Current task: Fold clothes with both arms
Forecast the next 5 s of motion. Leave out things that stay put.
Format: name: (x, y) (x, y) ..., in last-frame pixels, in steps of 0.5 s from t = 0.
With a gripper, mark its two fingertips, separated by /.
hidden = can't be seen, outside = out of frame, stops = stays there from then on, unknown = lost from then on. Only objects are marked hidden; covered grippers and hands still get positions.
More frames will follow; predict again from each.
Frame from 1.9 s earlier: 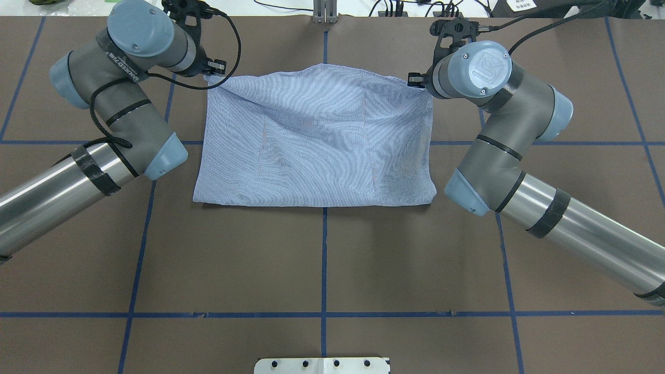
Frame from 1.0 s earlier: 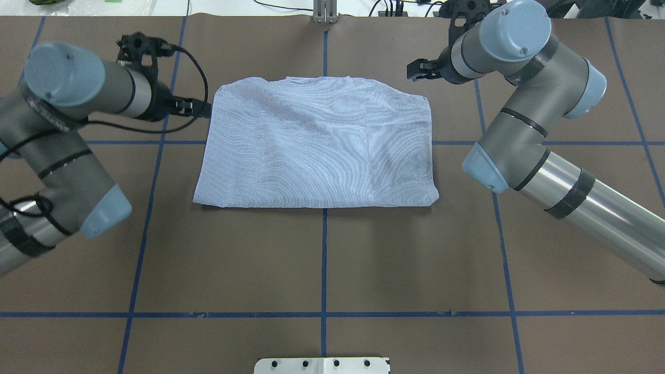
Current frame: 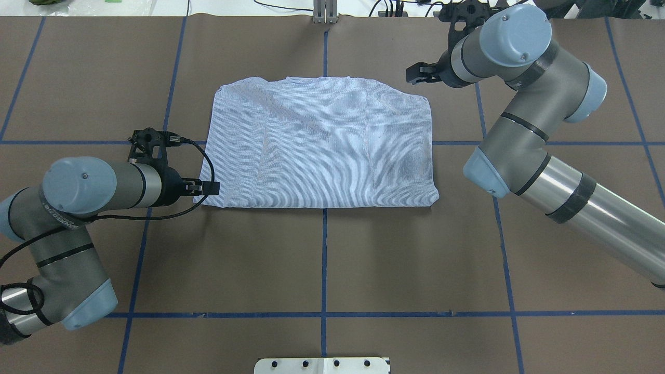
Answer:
light blue striped shirt: (319, 144) (319, 144) (319, 144) (319, 144) (311, 143) (290, 138) (272, 127) (264, 117) stops
robot's left gripper: (185, 185)/(218, 188) (187, 190)/(217, 192) (200, 194)/(217, 196) (208, 198)/(209, 198) (195, 182)/(195, 182) (156, 124)/(157, 125) (160, 62)/(160, 62) (171, 29)/(172, 29) (155, 41)/(182, 48) stops
robot's right gripper: (414, 81)/(452, 81) (414, 83)/(452, 82) (415, 84)/(453, 83) (414, 84)/(452, 83) (413, 84)/(451, 83) (411, 87)/(449, 86) (406, 89)/(444, 88) (394, 89)/(432, 90) (344, 110)/(383, 119) (320, 152)/(355, 170) (317, 158)/(350, 176)

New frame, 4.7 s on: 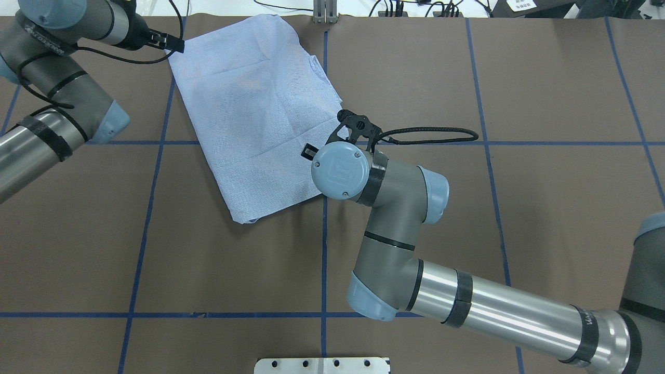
light blue striped shirt: (263, 117) (263, 117) (263, 117) (263, 117) (263, 117) (263, 117) (264, 120) (275, 138) (295, 174) (299, 183) (299, 185)
robot's left gripper: (150, 40)/(183, 49) (149, 41)/(182, 50) (148, 41)/(182, 50) (147, 42)/(181, 51) (146, 44)/(179, 53) (146, 44)/(179, 52) (148, 41)/(182, 50) (153, 52)/(186, 59) (157, 109)/(189, 111) (154, 211)/(187, 207) (204, 264)/(235, 248)
robot's right gripper: (318, 157)/(352, 175) (318, 158)/(350, 176) (319, 162)/(351, 179) (317, 164)/(348, 181) (317, 165)/(334, 174) (320, 167)/(323, 169) (320, 166)/(322, 166) (343, 185)/(344, 186) (353, 232)/(354, 233) (352, 241)/(354, 241) (350, 244)/(352, 244)

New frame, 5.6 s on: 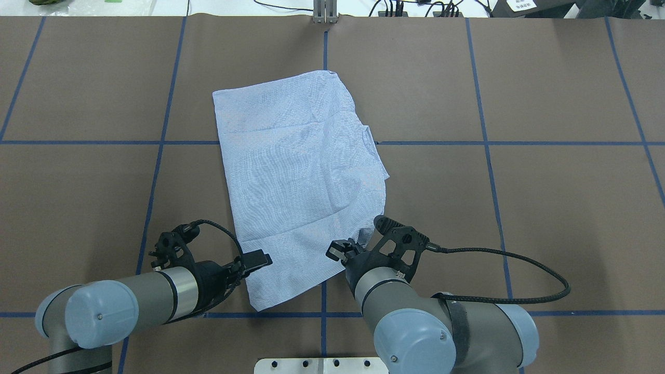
light blue striped shirt: (299, 185) (299, 185) (299, 185) (300, 187) (302, 196) (301, 220) (293, 211) (289, 199) (284, 187) (283, 184) (283, 181)
robot's left gripper: (241, 277)/(270, 259) (243, 288)/(272, 271) (248, 300)/(274, 285) (259, 298)/(273, 291) (272, 290)/(272, 289) (258, 297)/(258, 296) (246, 244)/(246, 244) (223, 176)/(224, 176) (215, 141)/(216, 141) (211, 135)/(212, 135) (216, 132)/(217, 132)
robot's right gripper: (349, 244)/(350, 244) (348, 244)/(350, 244) (348, 243)/(350, 244) (350, 244)/(351, 244) (359, 250)/(361, 250) (379, 275)/(381, 275) (351, 241)/(353, 241) (318, 164)/(320, 165) (298, 125)/(299, 126) stops

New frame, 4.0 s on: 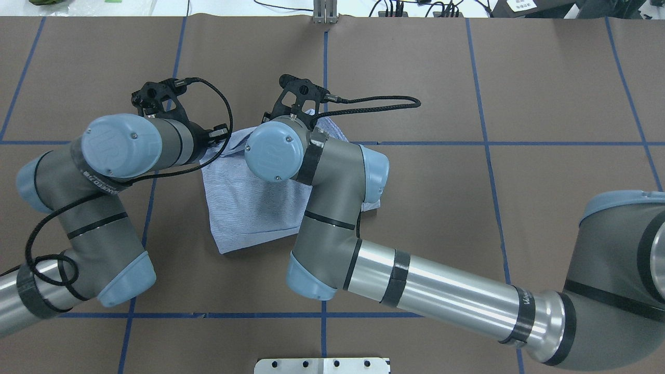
robot's left gripper: (215, 141)/(216, 141) (211, 135)/(211, 135) (216, 132)/(217, 132) (208, 129)/(226, 125) (153, 108)/(191, 111) (30, 81)/(69, 98) outside outside outside outside outside
robot's right gripper: (298, 125)/(299, 126) (303, 121)/(304, 122) (300, 122)/(301, 122) (287, 108)/(310, 112) (336, 75)/(377, 75) (508, 73)/(550, 60) outside outside outside outside outside

